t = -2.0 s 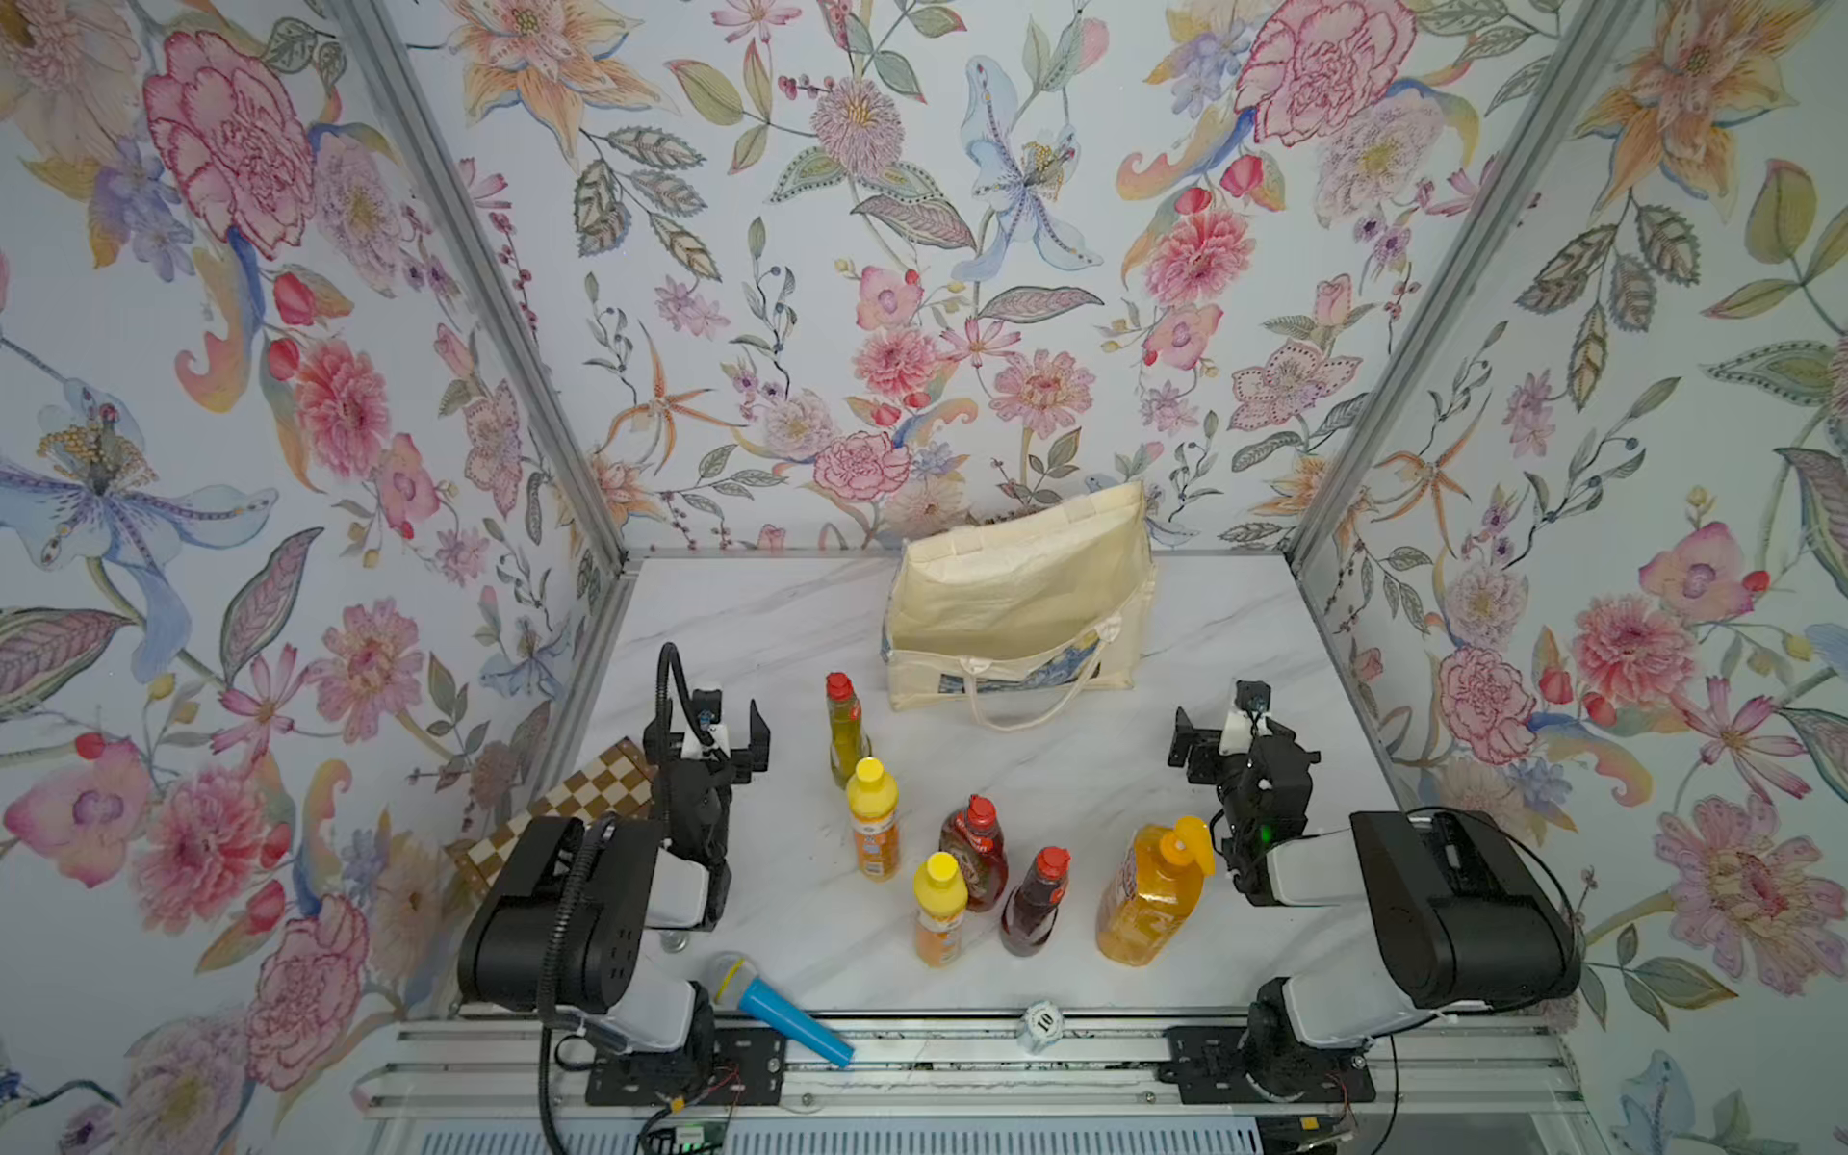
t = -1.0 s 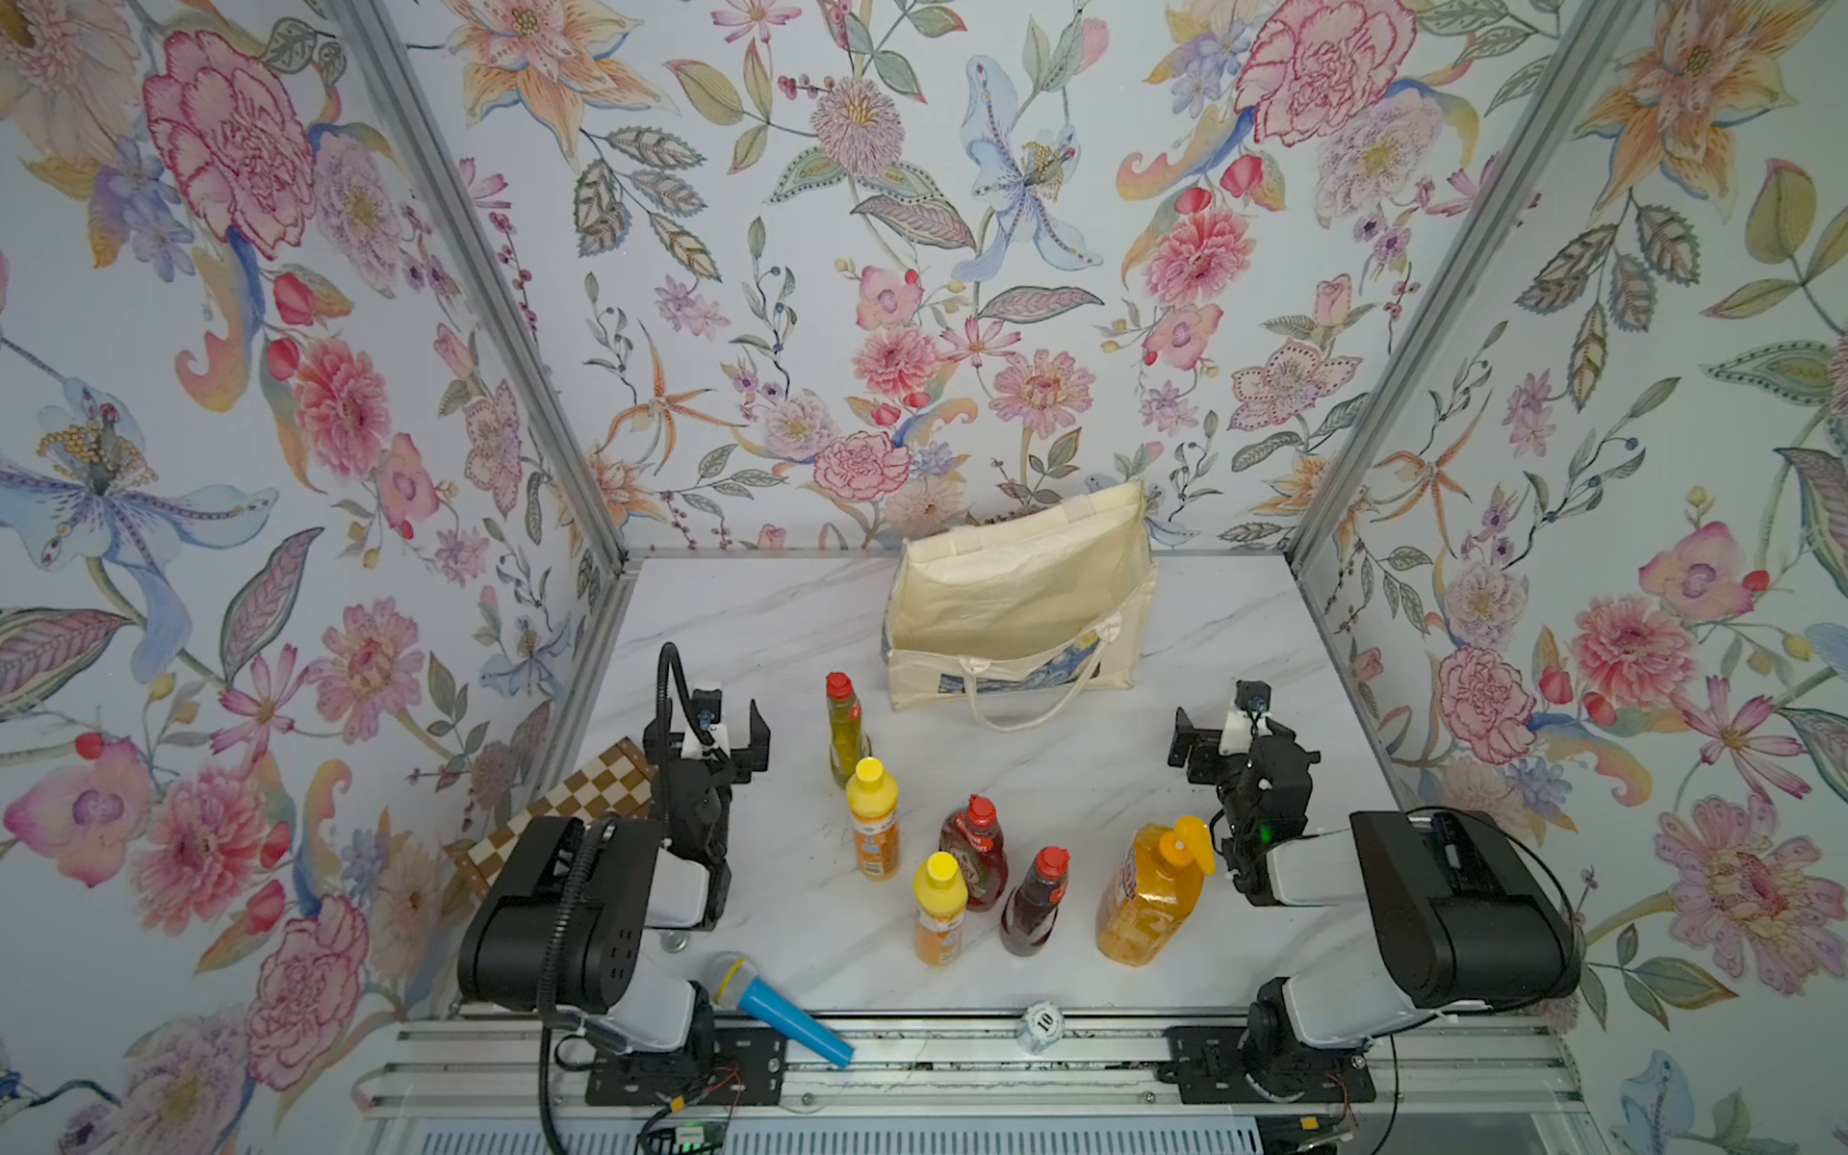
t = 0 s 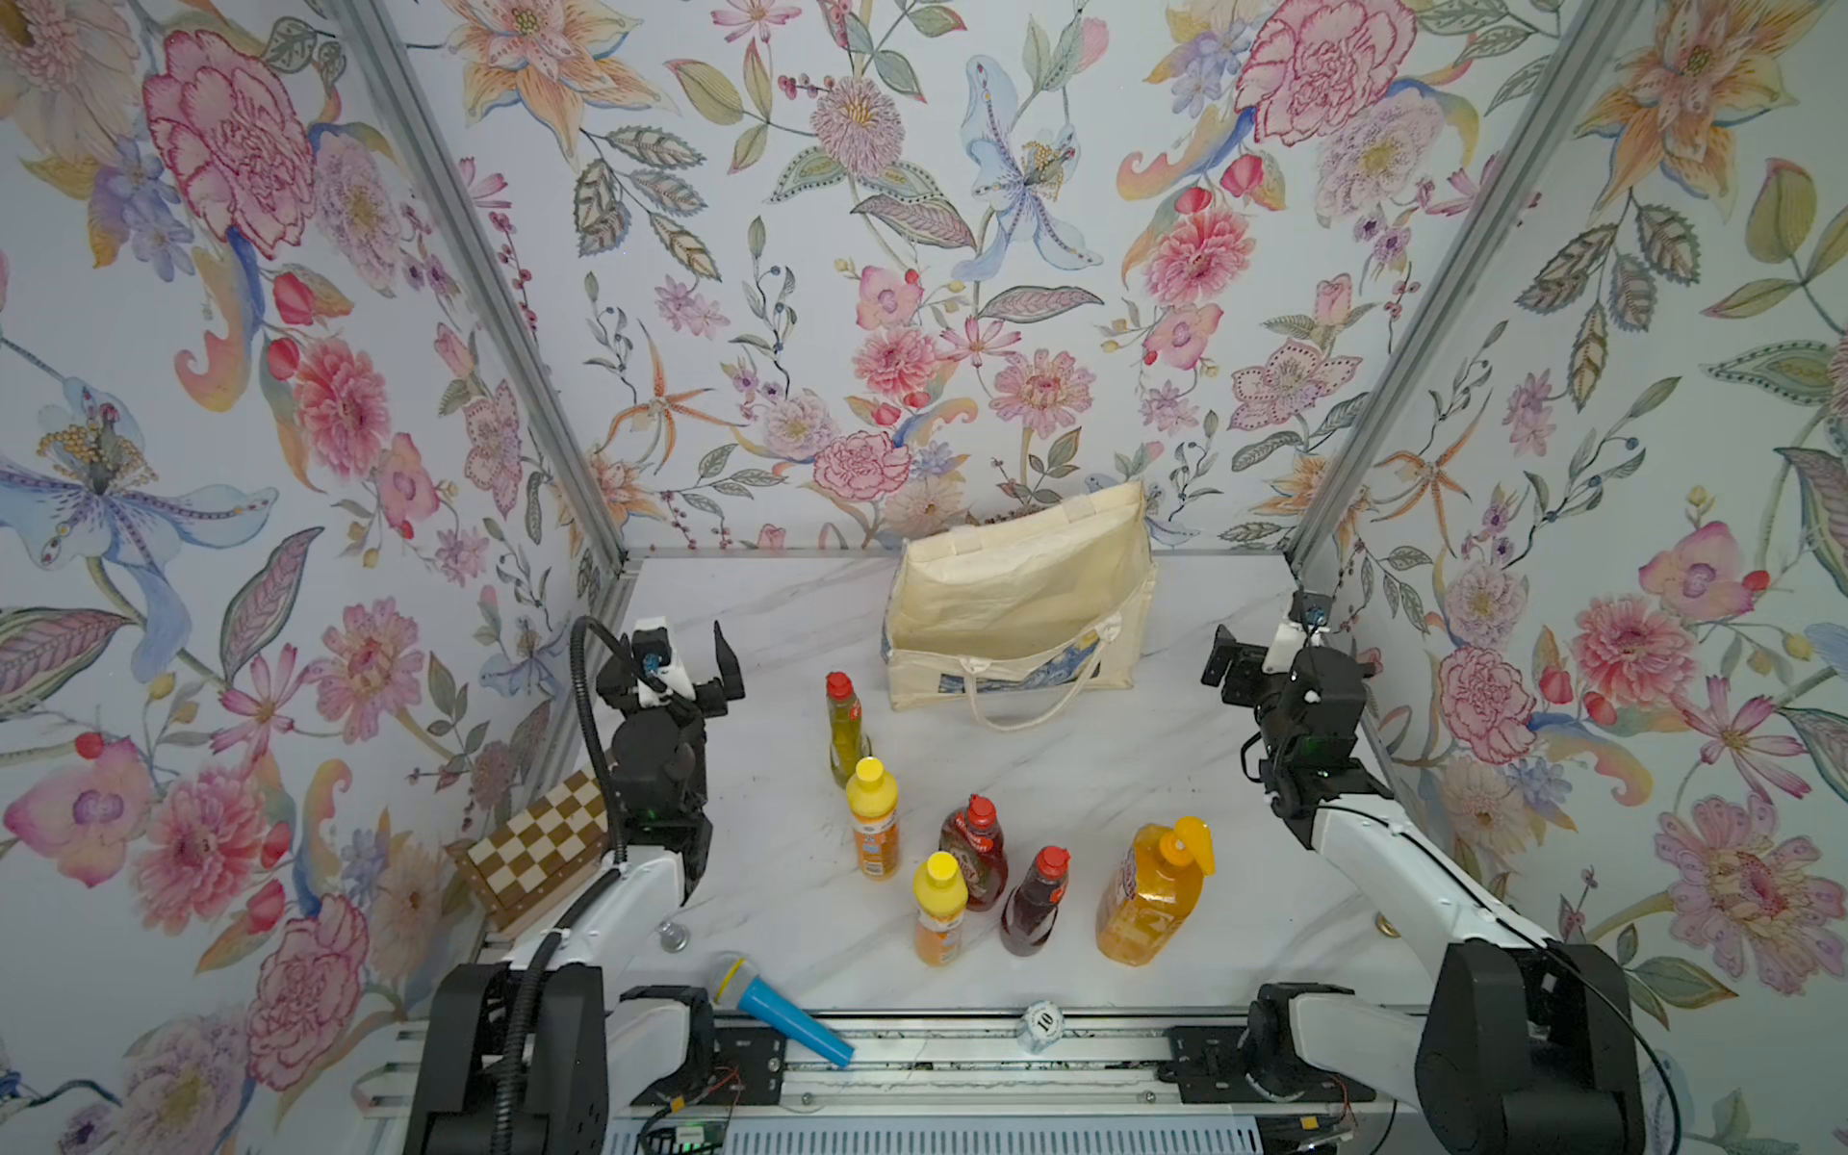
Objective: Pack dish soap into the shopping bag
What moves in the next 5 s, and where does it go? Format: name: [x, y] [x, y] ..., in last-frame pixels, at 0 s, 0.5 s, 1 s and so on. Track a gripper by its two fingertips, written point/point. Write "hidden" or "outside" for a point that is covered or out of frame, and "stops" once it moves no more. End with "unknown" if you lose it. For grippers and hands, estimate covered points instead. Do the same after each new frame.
cream canvas shopping bag: [1019, 606] [1019, 606] [1019, 606] [1017, 609] [1019, 612] [1031, 617] [1048, 641] [1053, 652] stops
left gripper: [618, 632]/[716, 621] [696, 497]/[771, 482] [913, 534]/[944, 531] [922, 558]/[944, 553] [922, 570]/[935, 564] [926, 567]/[937, 561] [941, 577]/[952, 574] [929, 574]/[947, 570] [909, 565]/[936, 560] stops
right gripper: [1221, 624]/[1305, 629] [1178, 537]/[1247, 537] [1103, 569]/[1144, 572] [1098, 586]/[1124, 589] [1104, 596]/[1123, 599] [1127, 612]/[1144, 614] [1146, 657]/[1163, 660] [1146, 705]/[1180, 706] [1143, 751]/[1197, 752] [1140, 792]/[1206, 793] [1138, 825]/[1202, 827]

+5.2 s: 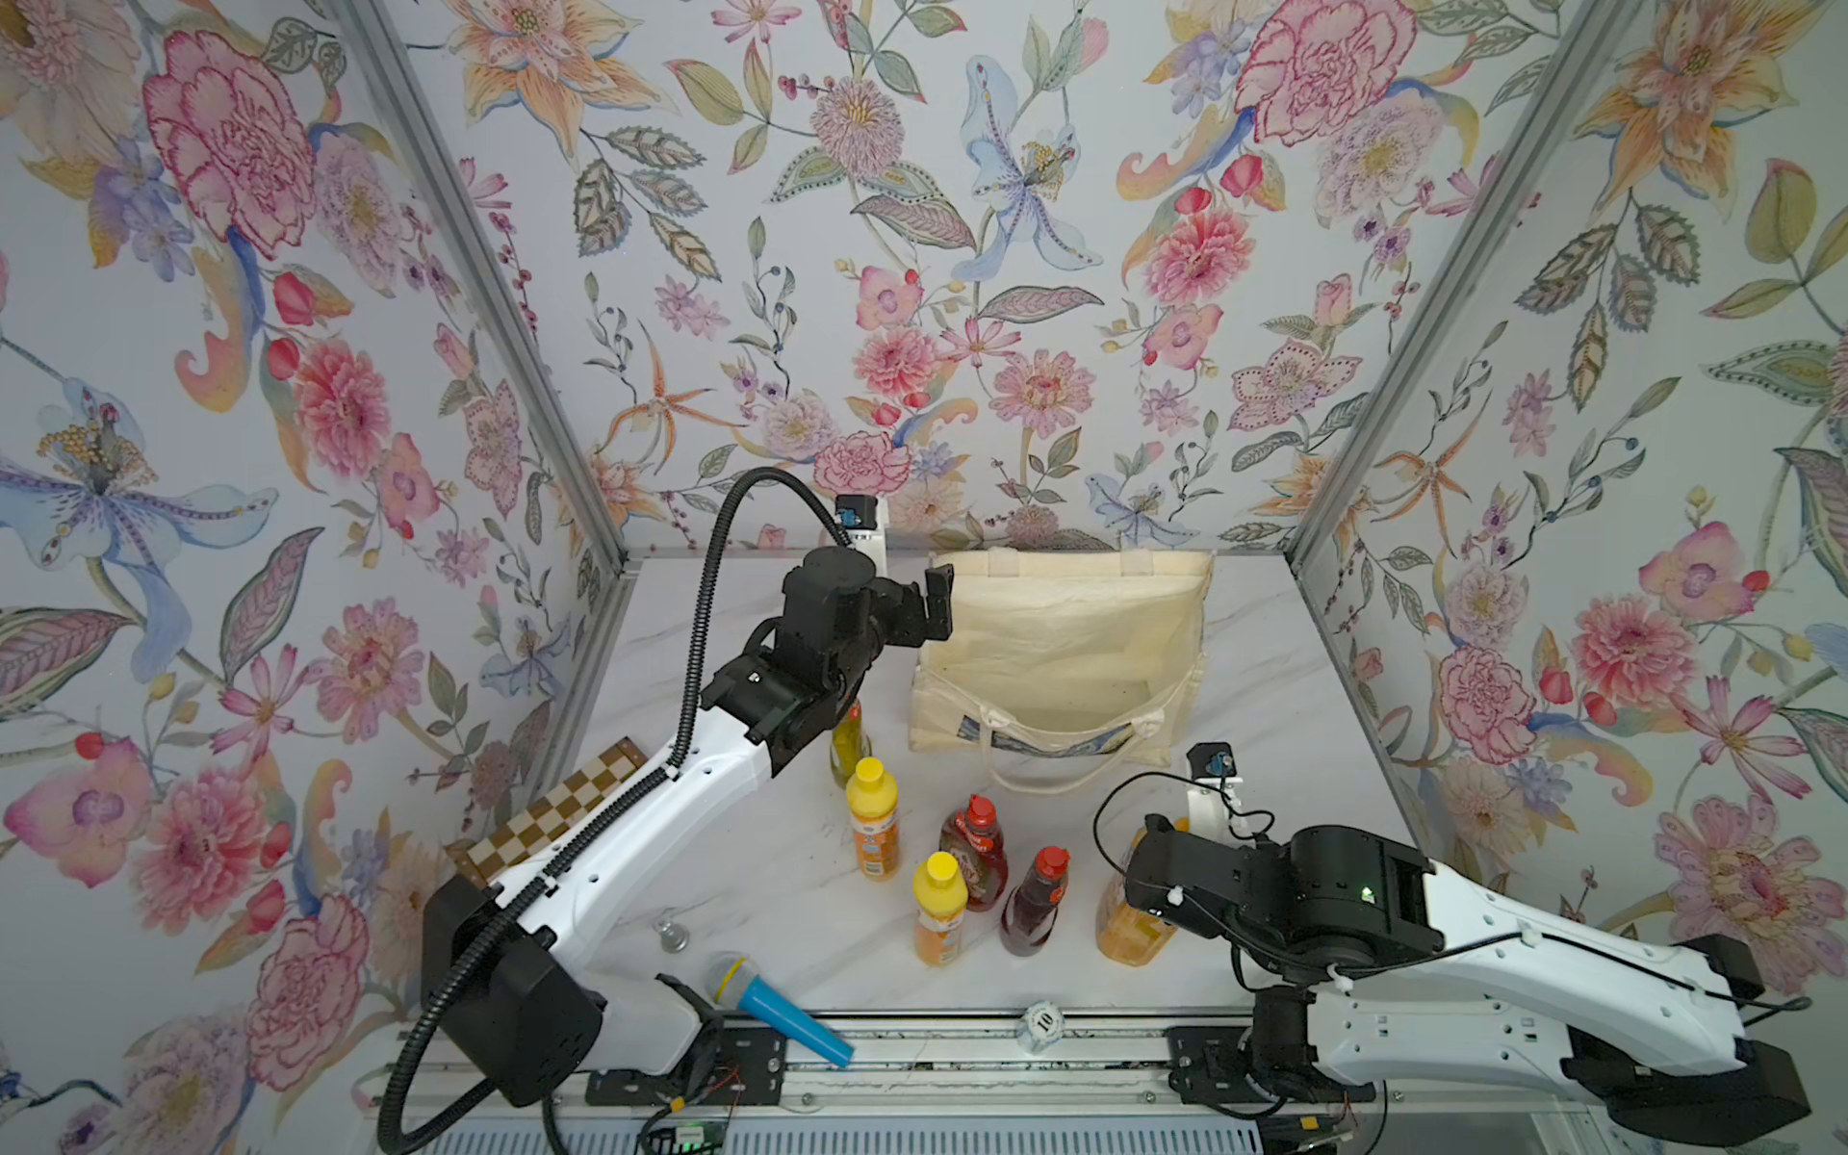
large orange dish soap bottle: [1152, 892] [1149, 889] [1145, 877] [1152, 872] [1164, 869] [1190, 817] [1204, 714] [1194, 623] [1167, 611] [1135, 644] [1138, 653]
left gripper: [904, 572]/[947, 563] [904, 572]/[947, 563] [904, 569]/[950, 561] [908, 573]/[953, 564] [913, 577]/[956, 569] [930, 595]/[964, 589] [932, 600]/[956, 595] stops
right gripper: [1138, 837]/[1201, 840] [1138, 832]/[1201, 834] [1138, 817]/[1199, 822] [1140, 813]/[1200, 817] [1144, 811]/[1201, 814] [1181, 768]/[1239, 762] [1197, 660]/[1265, 650] [1182, 552]/[1247, 544] [1154, 539]/[1211, 532] [1117, 580]/[1169, 572] [1115, 601]/[1166, 592]

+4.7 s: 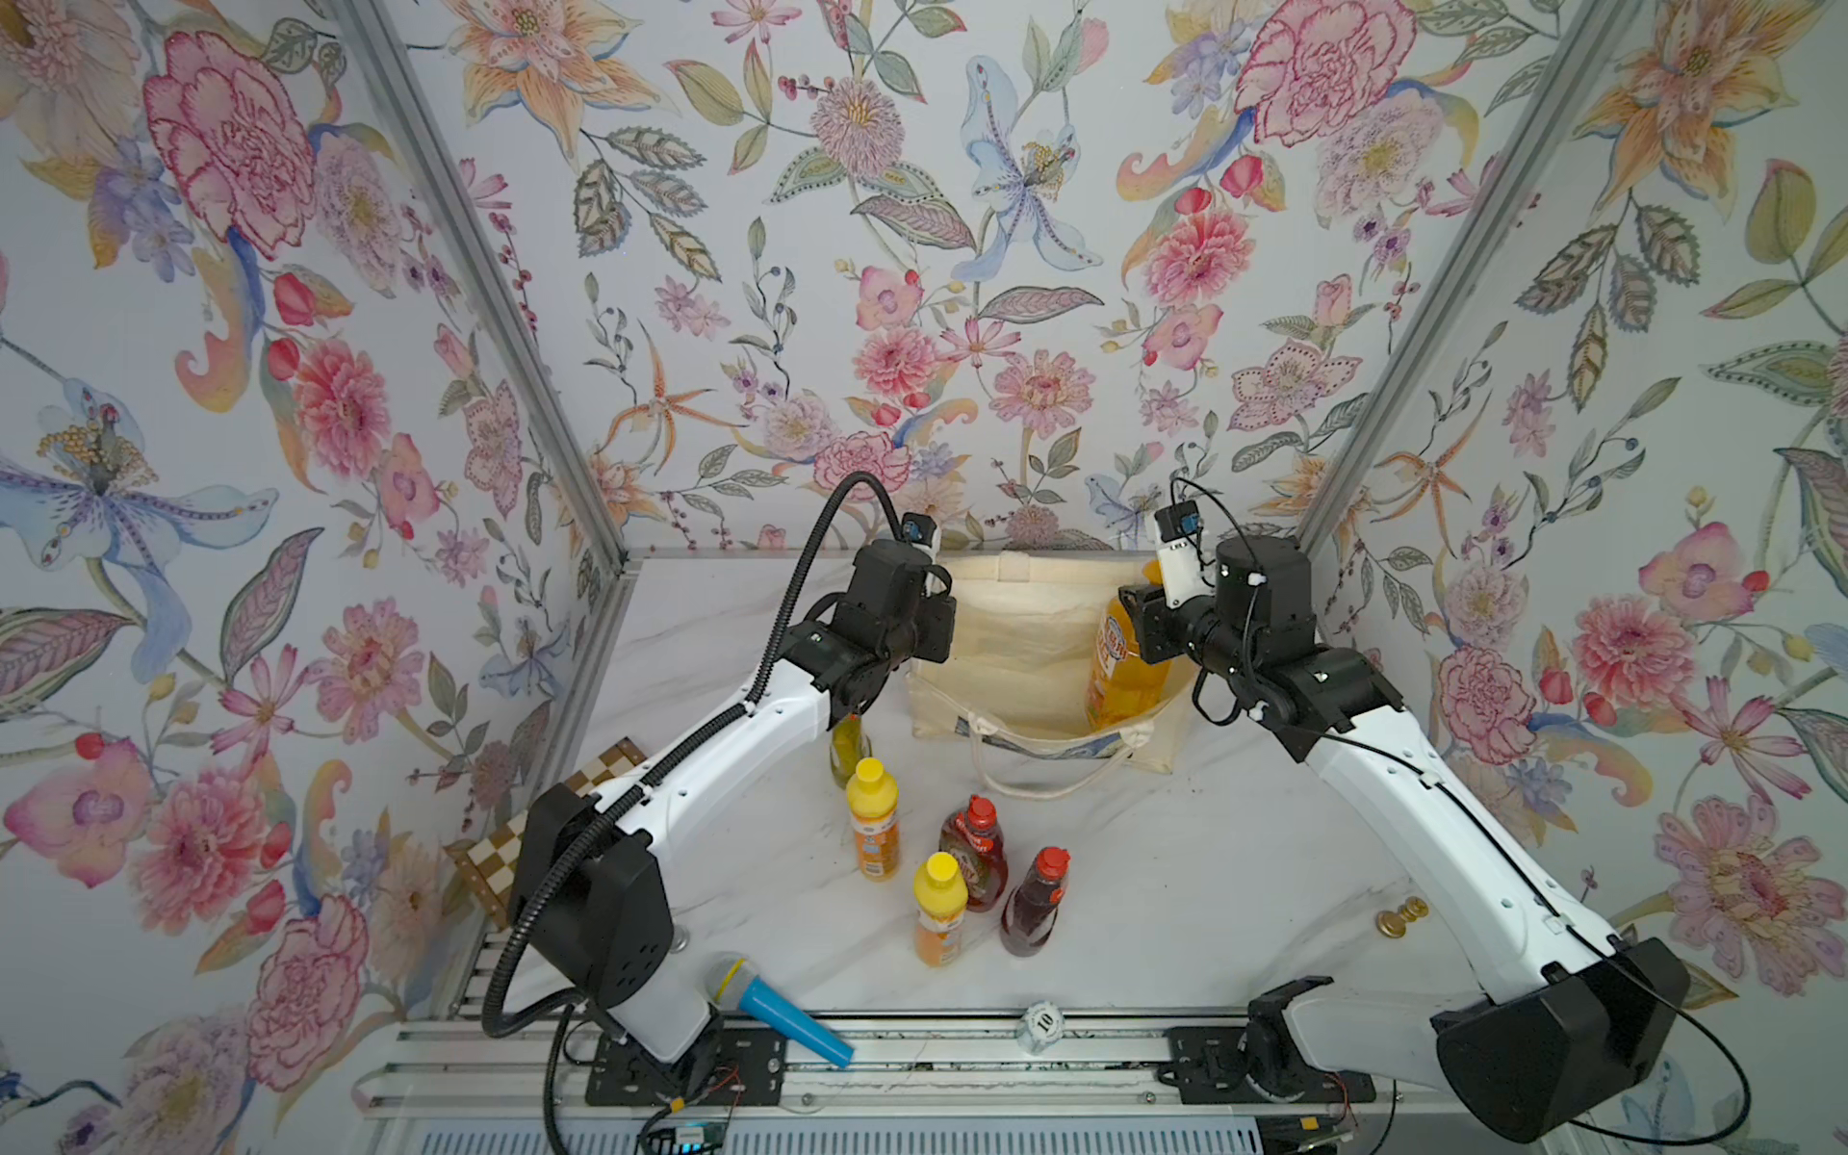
large orange dish soap bottle: [1141, 641] [1137, 661] [1137, 673] [1111, 663] [1083, 667] [1126, 657] [1144, 660] stops
right gripper: [1120, 589]/[1172, 580] [1111, 609]/[1162, 600] [1111, 619]/[1158, 610] [1095, 607]/[1141, 598] [1066, 615]/[1112, 606] [1101, 615]/[1147, 609] [1118, 618]/[1162, 612] [1120, 613]/[1164, 607] [1125, 612]/[1172, 608] [1128, 608]/[1182, 606] [1128, 588]/[1195, 589]

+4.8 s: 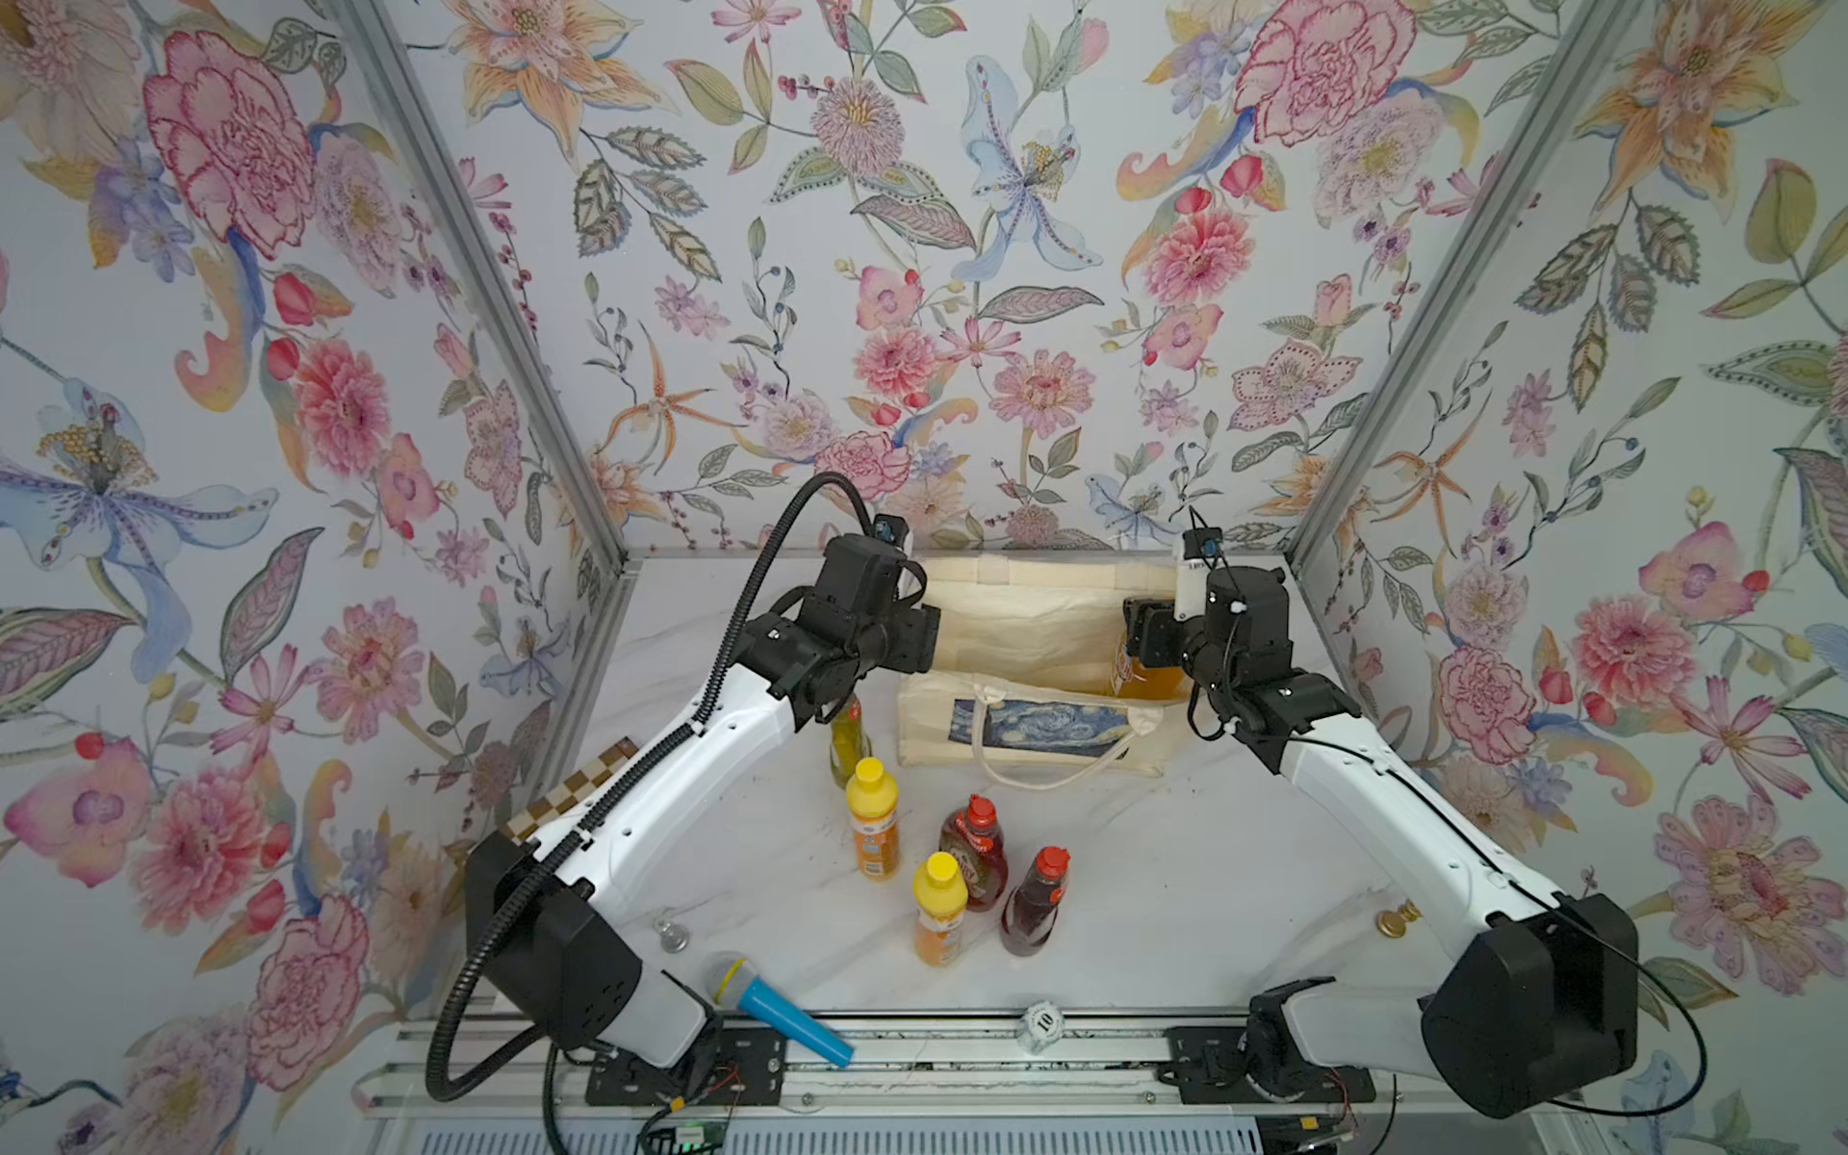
dark red bottle with red cap: [1034, 901] [1034, 901] [1034, 901] [1034, 901] [1034, 901] [1034, 901] [1037, 901] [1040, 901] [1047, 889] [1055, 876] [1062, 867]
left gripper: [921, 627]/[938, 621] [926, 627]/[943, 621] [885, 620]/[916, 611] [832, 611]/[880, 598] [779, 602]/[844, 586] [768, 608]/[837, 590] [768, 613]/[836, 596] [768, 618]/[835, 601] [773, 618]/[838, 601] stops
right gripper: [1126, 601]/[1187, 601] [1131, 569]/[1208, 572] [1101, 641]/[1174, 641] [1063, 738]/[1126, 734] [1024, 835]/[1078, 828] [1012, 865]/[1064, 855] [1009, 870]/[1057, 858] [1005, 875]/[1051, 860] [1013, 863]/[1059, 848] [1020, 850]/[1067, 836] [1026, 843]/[1072, 829]

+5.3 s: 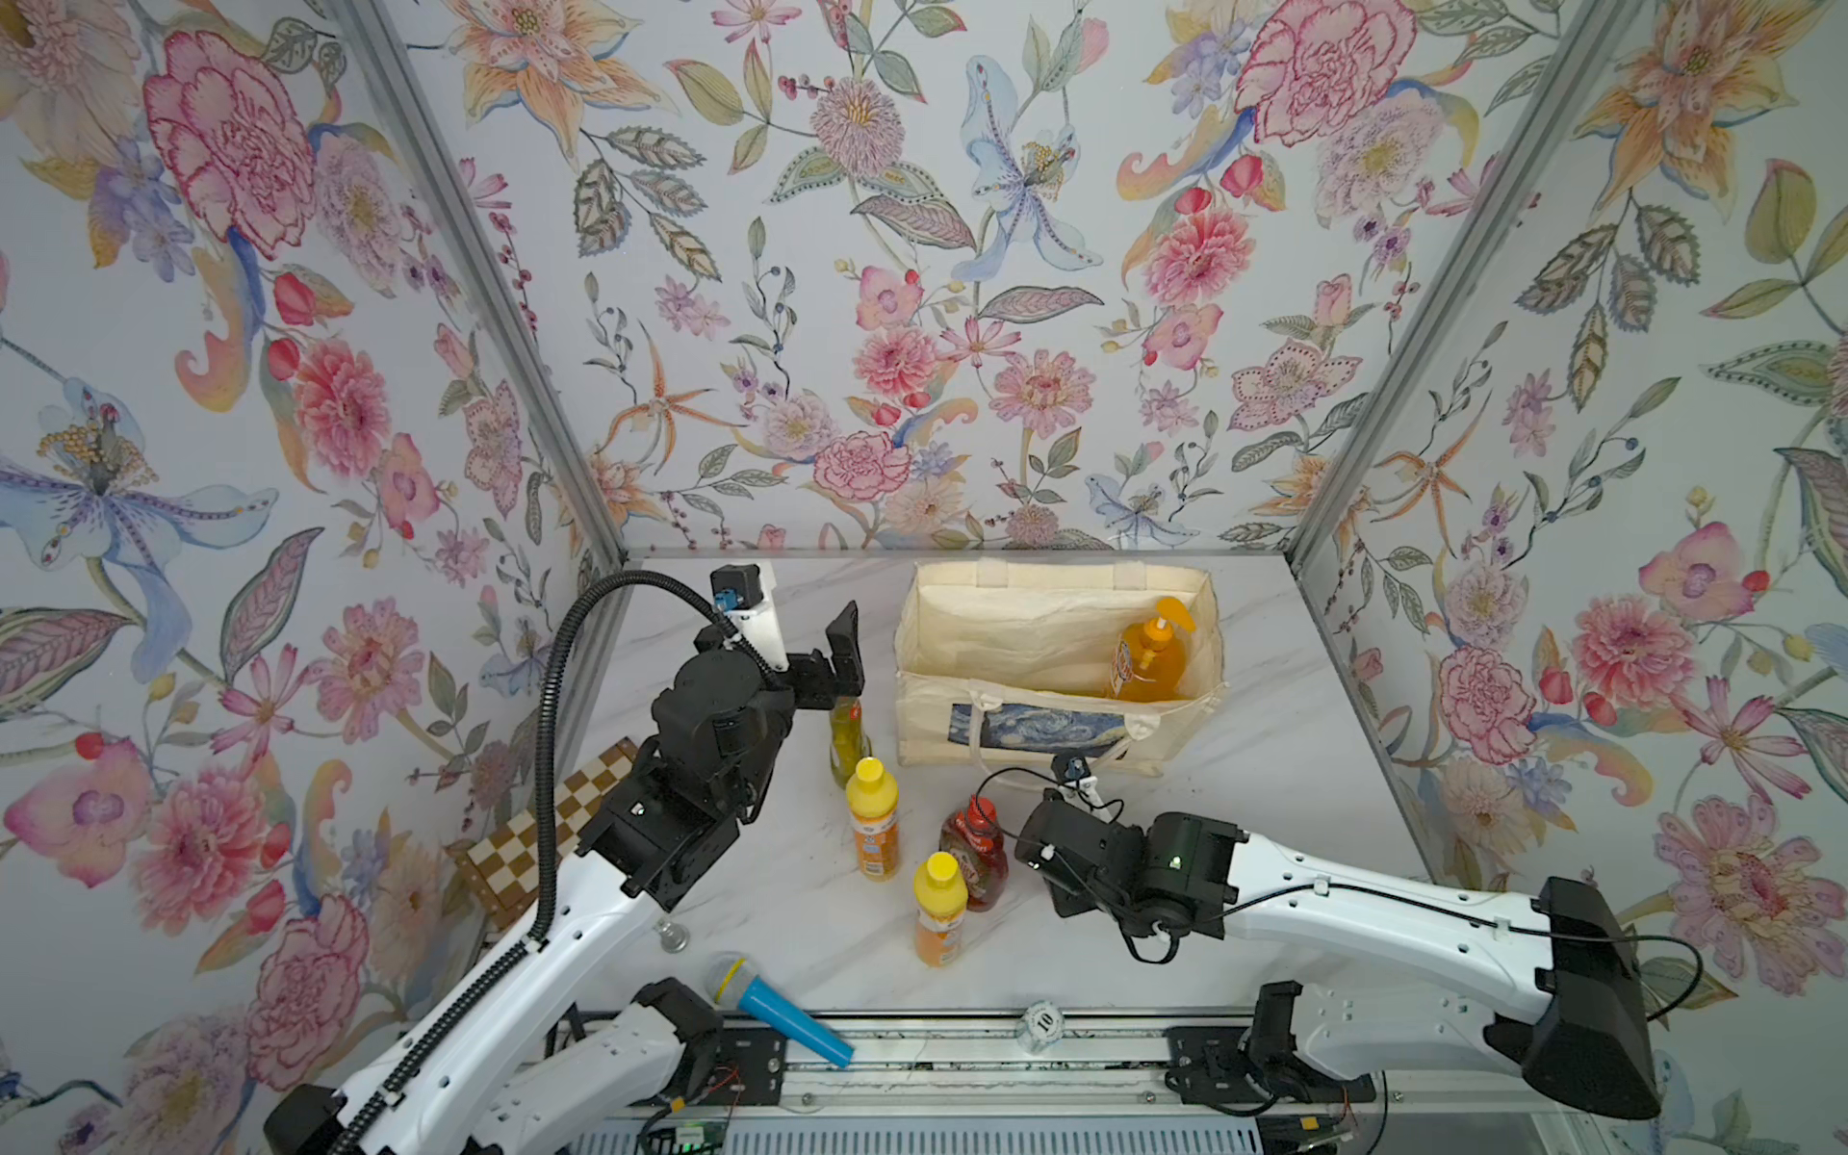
dark red bottle with red cap: [1066, 863] [1091, 863] [1090, 859] [1089, 854] [1089, 848] [1089, 842] [1089, 834] [1089, 830] [1098, 836] [1114, 763] [1102, 675]
left gripper: [791, 615]/[855, 601] [823, 618]/[881, 606] [824, 618]/[882, 606] [825, 618]/[883, 606] [827, 618]/[885, 606] [830, 618]/[888, 607] [837, 621]/[895, 609] [840, 616]/[897, 604] [861, 624]/[910, 615] [878, 638]/[917, 632] [882, 643]/[916, 637]
right gripper: [1028, 843]/[1074, 829] [1068, 834]/[1112, 817] [1066, 825]/[1111, 809] [1064, 815]/[1109, 800] [1066, 809]/[1113, 794] [1071, 807]/[1117, 791] [1071, 811]/[1117, 791] [1071, 807]/[1117, 786] [1080, 806]/[1127, 788] [1108, 732]/[1159, 712] [1088, 639]/[1146, 618]

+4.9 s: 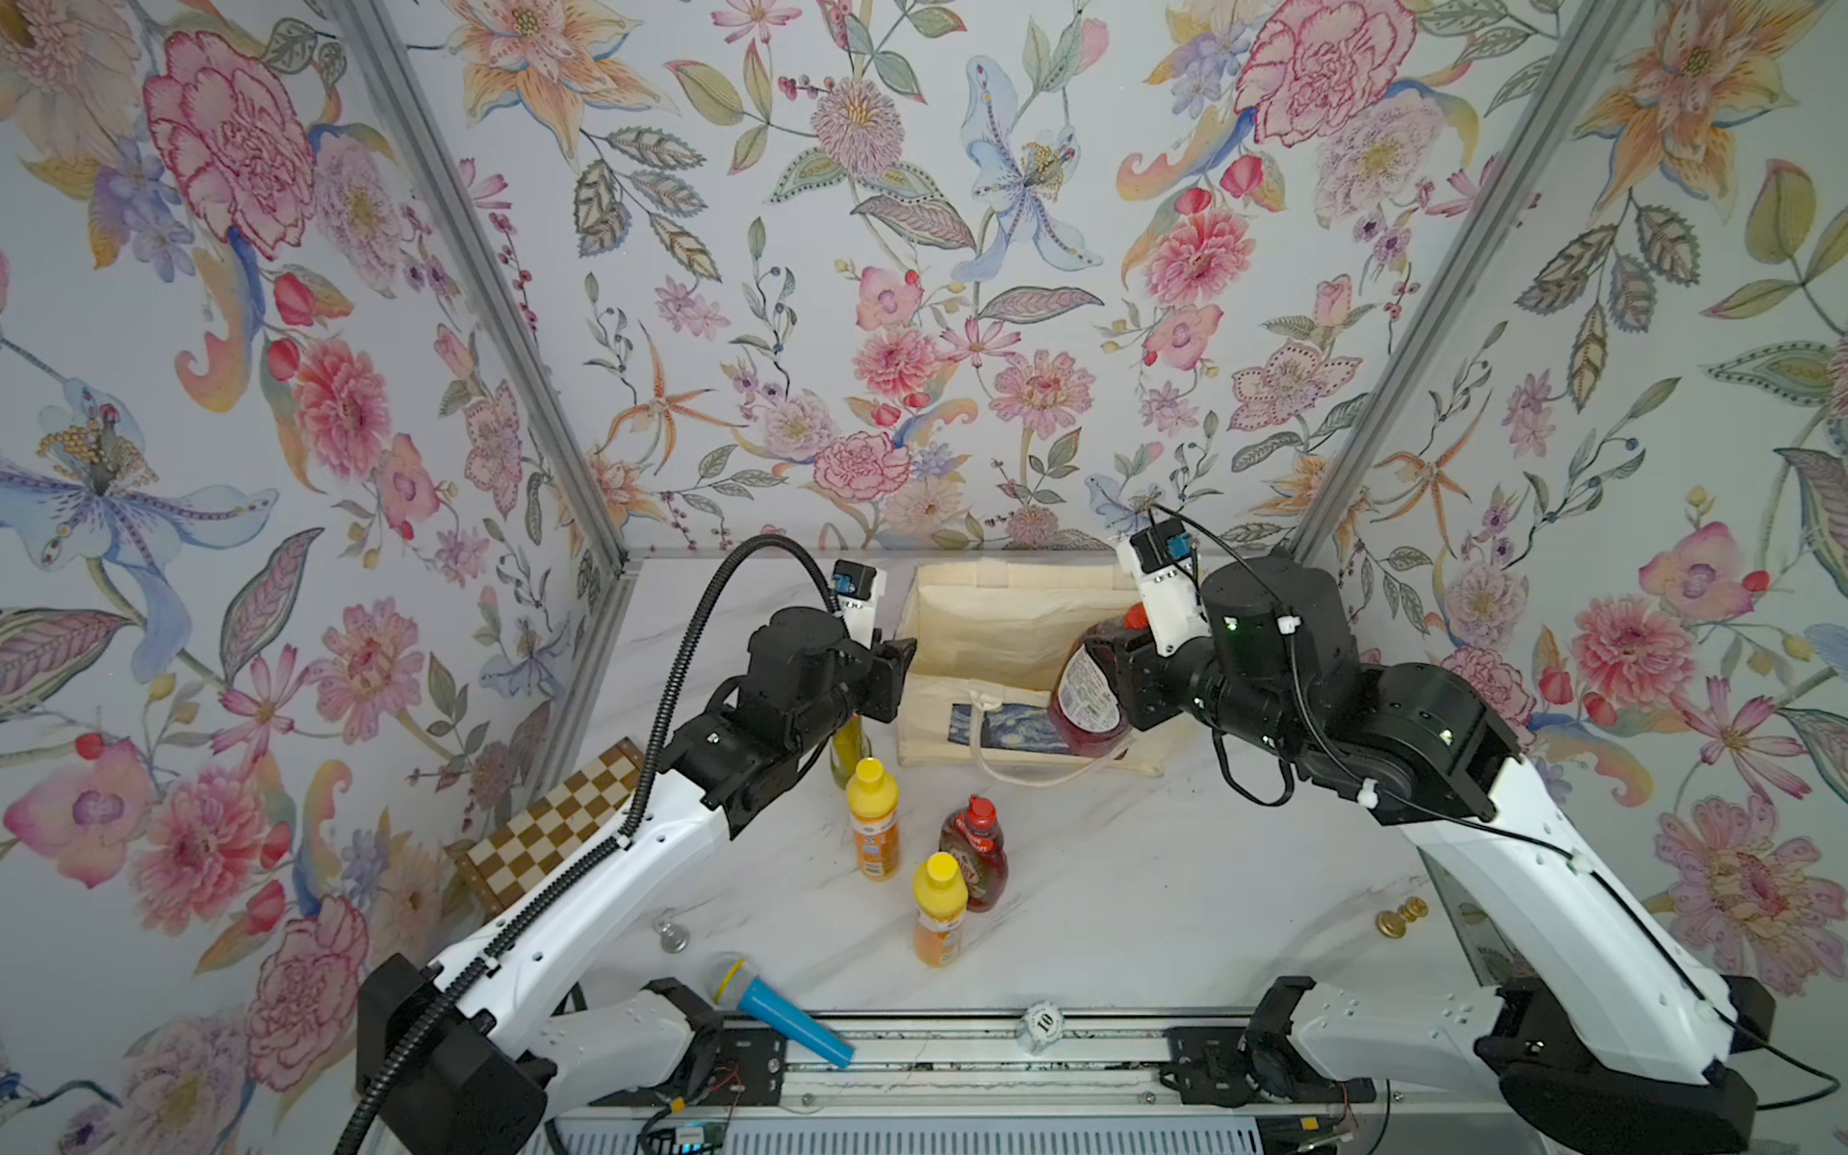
right gripper: [1089, 647]/[1149, 624] [1084, 610]/[1135, 595] [1077, 612]/[1122, 601] [1067, 641]/[1112, 629] [1060, 666]/[1103, 654] [1060, 673]/[1103, 661] stops

